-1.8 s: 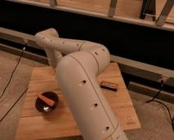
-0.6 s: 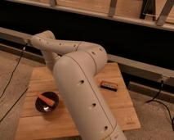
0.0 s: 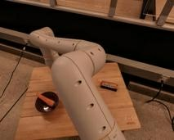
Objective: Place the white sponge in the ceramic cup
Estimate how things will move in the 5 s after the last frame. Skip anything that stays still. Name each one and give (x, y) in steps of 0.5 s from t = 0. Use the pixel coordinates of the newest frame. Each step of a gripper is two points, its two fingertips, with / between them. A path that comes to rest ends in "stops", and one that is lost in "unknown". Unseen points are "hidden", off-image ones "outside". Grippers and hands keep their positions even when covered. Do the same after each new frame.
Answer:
white sponge: hidden hidden hidden hidden hidden (61, 72) (61, 70) (62, 68) (60, 68) (57, 71) (57, 71)
robot's right gripper: (61, 78)/(62, 77) (62, 77)/(63, 77) (62, 74)/(63, 73) (63, 73)/(64, 73) (61, 72)/(62, 72) (60, 72)/(61, 72) (60, 70)/(61, 69) (60, 70)/(61, 69) (56, 69)/(57, 69) (54, 74)/(54, 74) (52, 72)/(52, 72)

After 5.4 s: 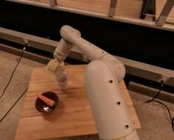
white sponge: (57, 70) (58, 72) (59, 74) (59, 75) (58, 75) (59, 74) (61, 73) (60, 73) (60, 72) (59, 74) (58, 77)
robot's right gripper: (54, 72)/(54, 71) (56, 73)/(57, 73) (55, 75)/(55, 74) (55, 76)/(55, 76) (53, 76)/(54, 76) (55, 75)/(56, 75) (57, 75)/(57, 75) (56, 73)/(56, 73) (56, 73)/(56, 73) (54, 75)/(55, 75) (54, 78)/(54, 77)

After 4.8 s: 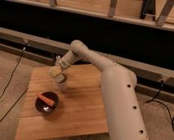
white sponge: (58, 76) (58, 77) (57, 77) (57, 77) (58, 78) (57, 79) (57, 80) stops
white ceramic cup: (61, 83) (60, 83) (60, 83) (60, 83) (59, 82) (57, 83) stops
robot's right gripper: (54, 77)/(54, 77) (54, 78)/(54, 77) (51, 79)/(56, 75) (50, 79)/(57, 73) stops

